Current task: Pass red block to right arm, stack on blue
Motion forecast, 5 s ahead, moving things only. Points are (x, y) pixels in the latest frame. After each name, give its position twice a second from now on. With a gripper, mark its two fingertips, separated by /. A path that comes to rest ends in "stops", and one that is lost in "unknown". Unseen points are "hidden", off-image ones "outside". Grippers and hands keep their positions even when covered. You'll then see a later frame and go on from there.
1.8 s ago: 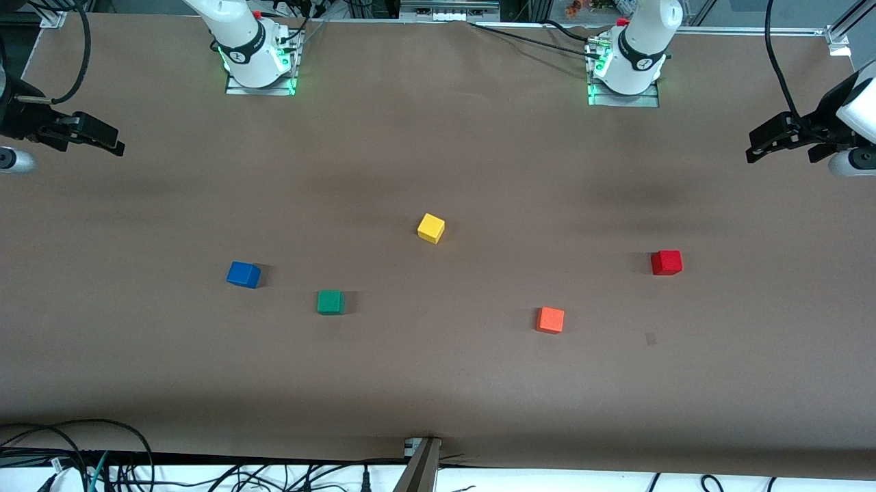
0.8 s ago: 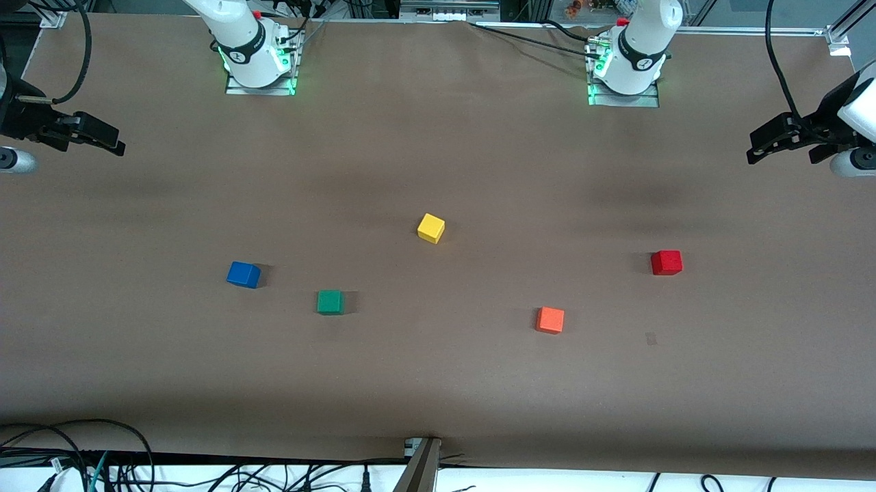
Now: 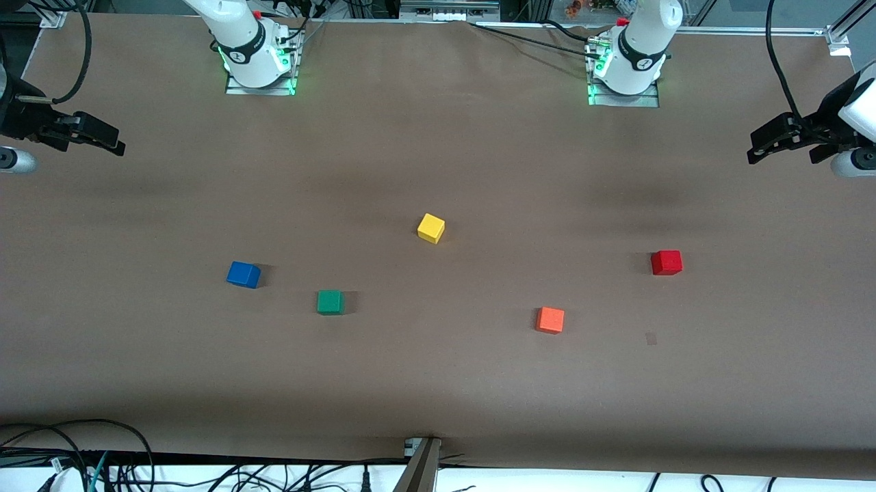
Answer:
robot's left gripper: (751, 158)/(808, 157) (749, 159)/(806, 158) (747, 162)/(803, 163) (745, 168)/(801, 169) (752, 155)/(808, 156) (737, 183)/(785, 180) (698, 215)/(739, 213) (674, 246)/(711, 244) (657, 255)/(692, 255) (649, 257)/(684, 257) (652, 258)/(679, 258)

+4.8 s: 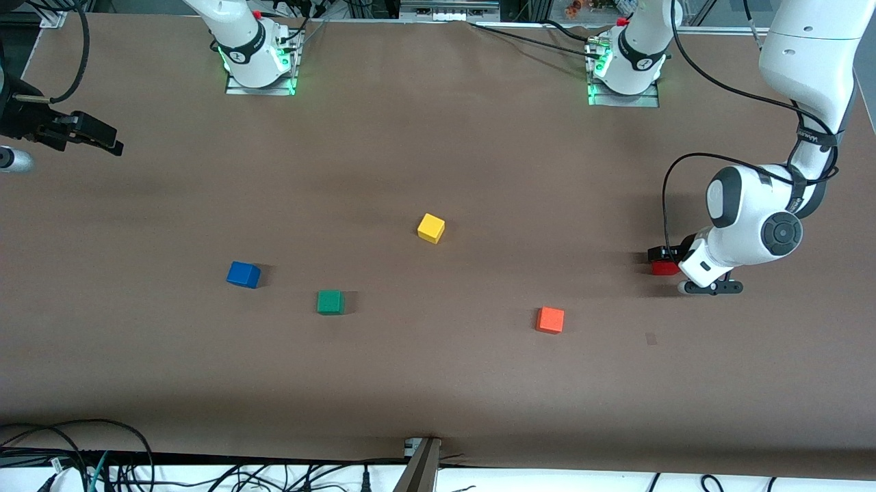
red block: (667, 262) (667, 264) (667, 267) (666, 270) (665, 275) (614, 273) (544, 252) (479, 229) (446, 223) (438, 223) (438, 223)
robot's left gripper: (650, 258)/(682, 258) (653, 258)/(676, 258) (655, 259)/(675, 260) (660, 261)/(681, 266) (661, 265)/(681, 276) (612, 262)/(625, 280) (545, 235)/(548, 260) (478, 216)/(475, 244) (445, 211)/(442, 239) stops
robot's right gripper: (67, 146)/(119, 151) (67, 146)/(118, 150) (67, 145)/(119, 150) (74, 146)/(125, 150) (126, 145)/(170, 143) (226, 182)/(258, 179) (331, 212)/(351, 217) (386, 218)/(394, 231) (413, 223)/(418, 236) (421, 223)/(427, 230) (431, 225)/(437, 225)

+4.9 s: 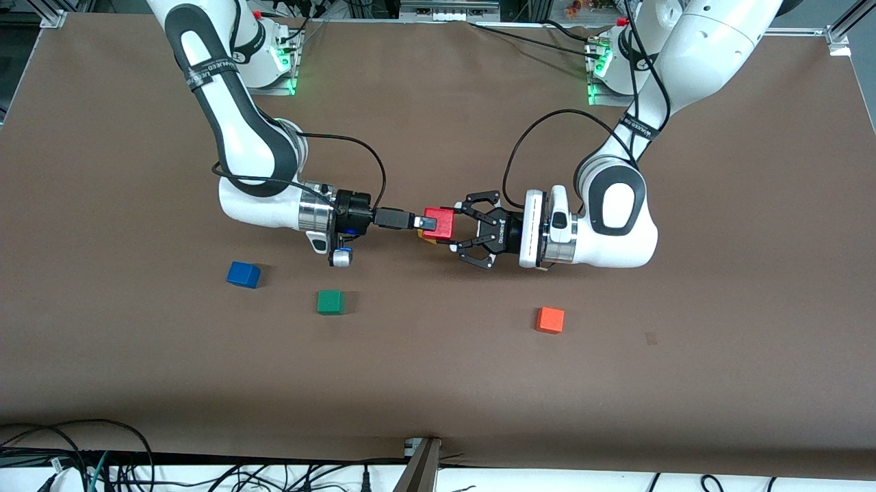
red block: (438, 223) (438, 224) (438, 225) (419, 224) (354, 234) (300, 249) (255, 265) (235, 271) stops
robot's left gripper: (440, 211)/(437, 240) (441, 213)/(438, 241) (457, 210)/(453, 259) (531, 230)/(526, 277) (620, 228)/(613, 275) (693, 179)/(703, 231) (738, 194)/(773, 241) (755, 160)/(808, 191) (733, 149)/(787, 164) (730, 145)/(785, 155) (718, 152)/(773, 154)
robot's right gripper: (430, 224)/(437, 225) (436, 226)/(440, 225) (436, 226)/(439, 225) (417, 226)/(426, 223) (343, 238)/(360, 232) (259, 257)/(282, 251) (229, 268)/(254, 265) (221, 273)/(245, 272) stops

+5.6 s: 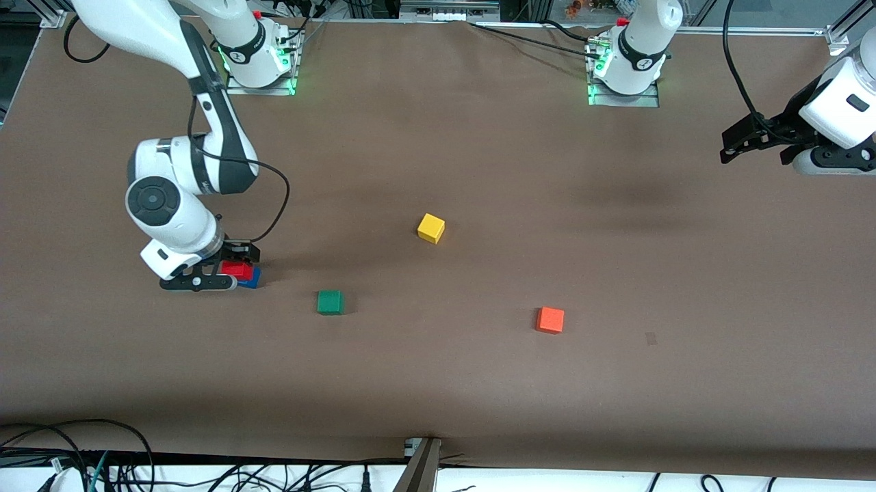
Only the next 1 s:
robot's right gripper: (205, 262)/(247, 262) (174, 231)/(221, 235) (101, 200)/(150, 209)

